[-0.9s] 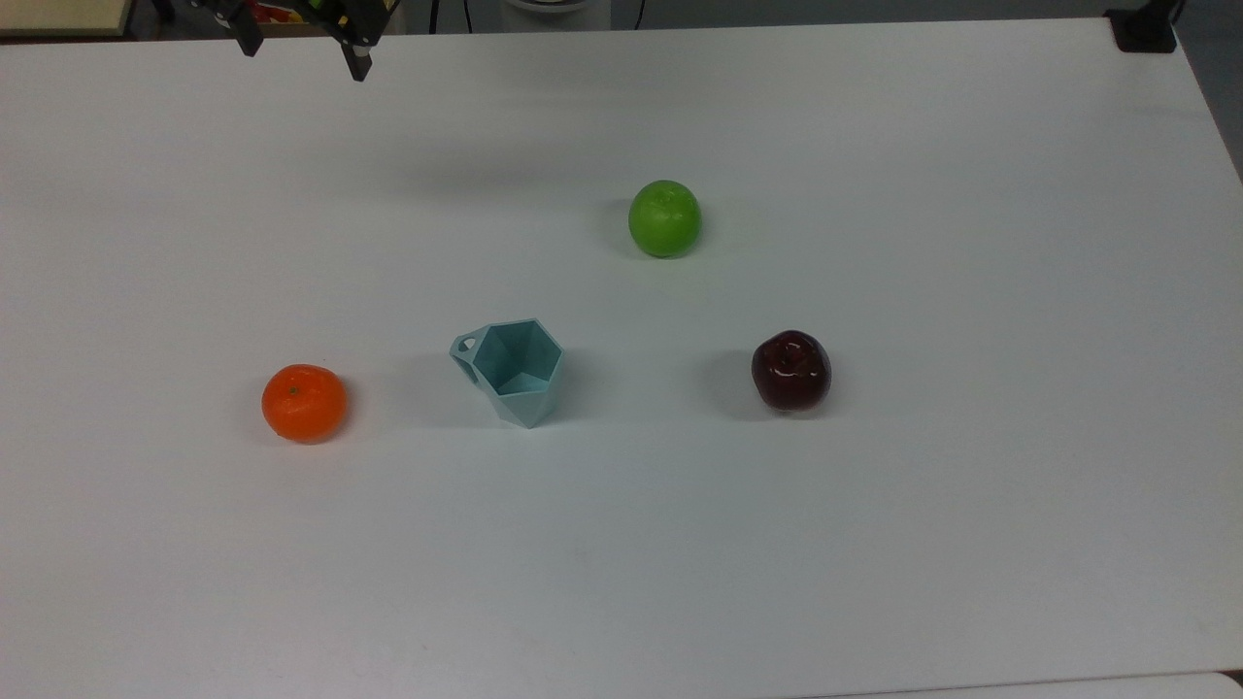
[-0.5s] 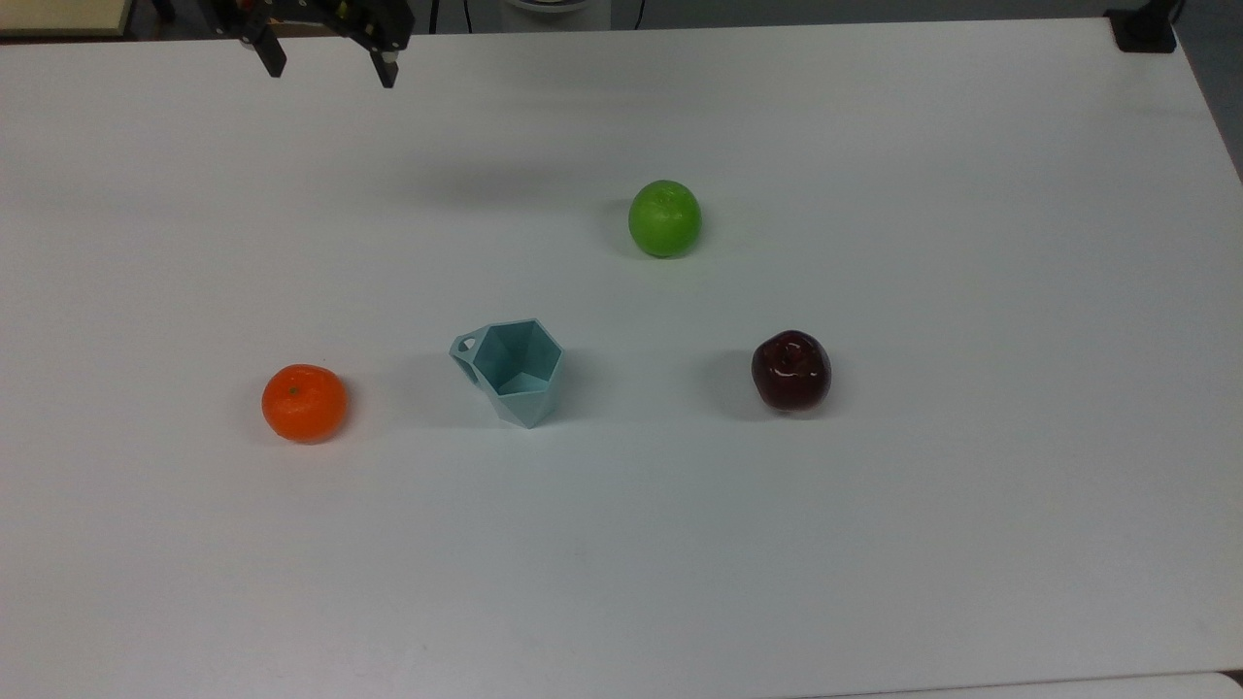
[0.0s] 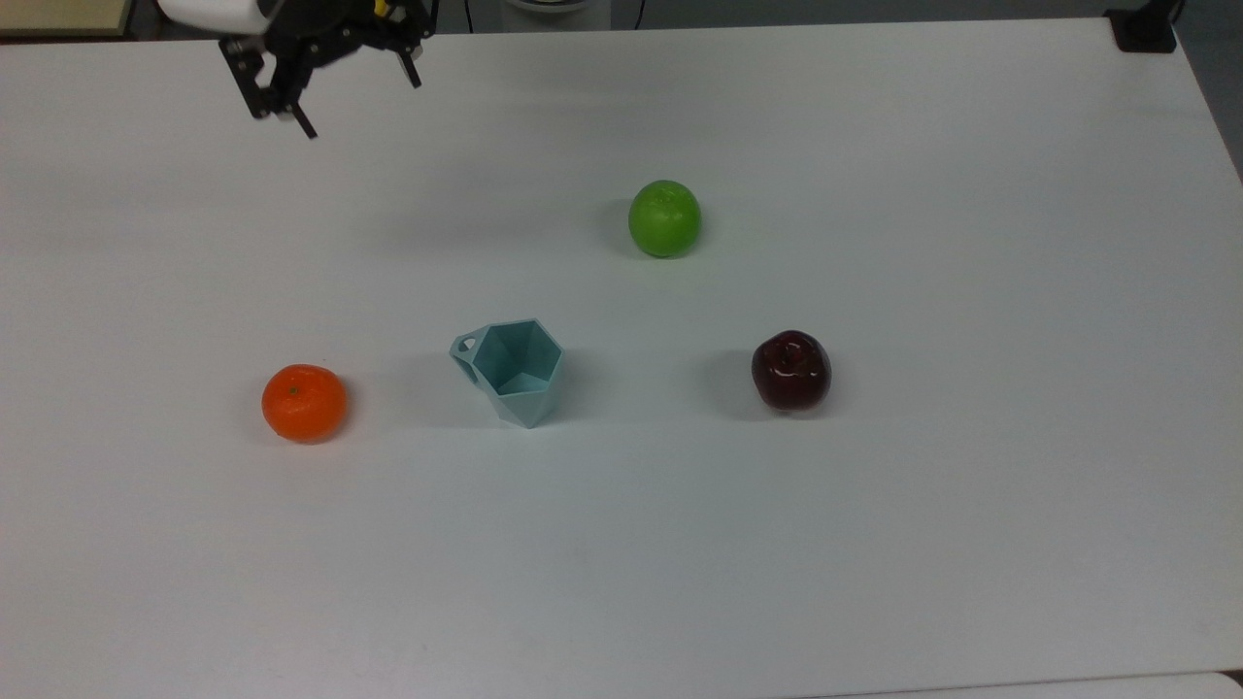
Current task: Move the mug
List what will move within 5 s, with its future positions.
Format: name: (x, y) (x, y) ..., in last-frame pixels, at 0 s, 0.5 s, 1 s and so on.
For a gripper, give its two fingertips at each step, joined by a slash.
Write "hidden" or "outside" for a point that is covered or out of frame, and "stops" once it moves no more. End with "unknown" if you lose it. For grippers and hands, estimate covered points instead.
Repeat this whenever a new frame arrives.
teal hexagonal mug: (513, 371) (513, 371) (513, 371) (513, 371) (513, 371) (515, 375) (518, 380) (520, 381) (525, 381) (525, 333) (508, 307)
gripper: (313, 126)/(408, 83) (362, 253)/(436, 194) (392, 329)/(453, 270) (403, 349)/(459, 292) (427, 366)/(472, 318) (446, 369)/(468, 344) (451, 365)/(466, 348) (452, 366)/(466, 348) (463, 358)/(479, 342) (470, 285)/(490, 272) (474, 263)/(495, 254)

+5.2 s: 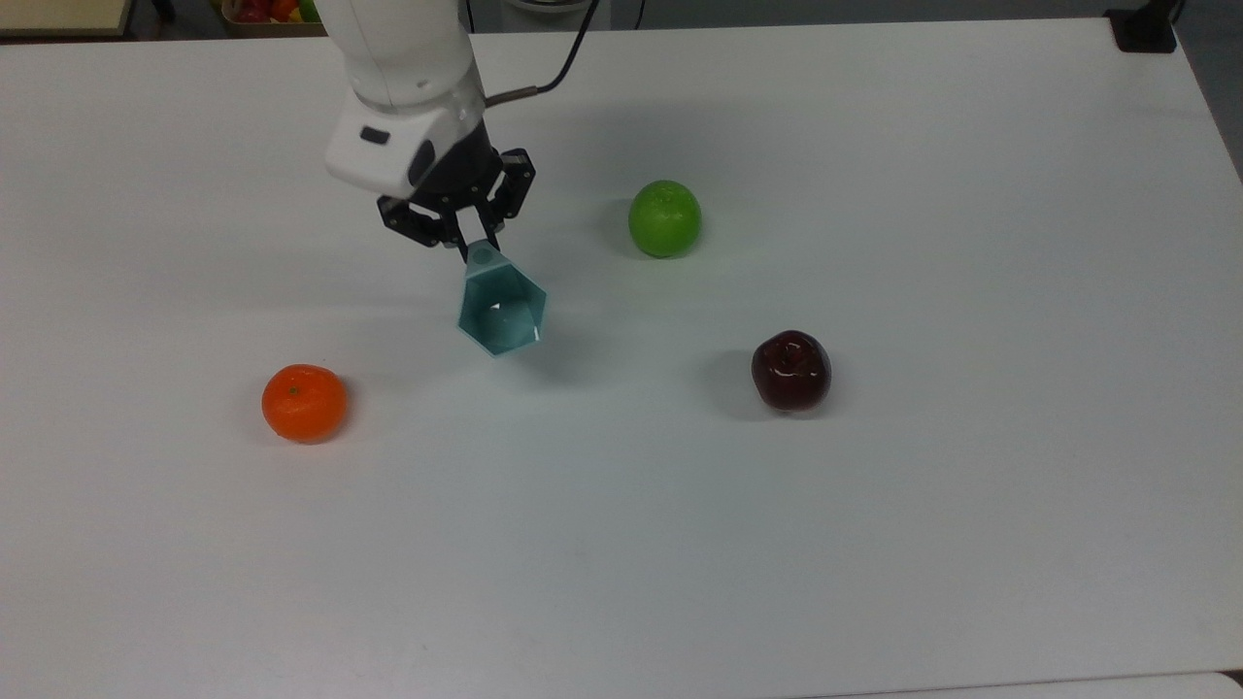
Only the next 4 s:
teal hexagonal mug: (501, 303) (453, 260) (460, 227) (461, 221) (470, 217) stops
gripper: (468, 253)/(490, 245) (439, 211)/(461, 208) (452, 179)/(473, 177) (453, 172)/(473, 170) (459, 170)/(482, 167) (450, 165)/(501, 158) (417, 132)/(504, 118) (408, 68)/(509, 73) (400, 30)/(503, 41)

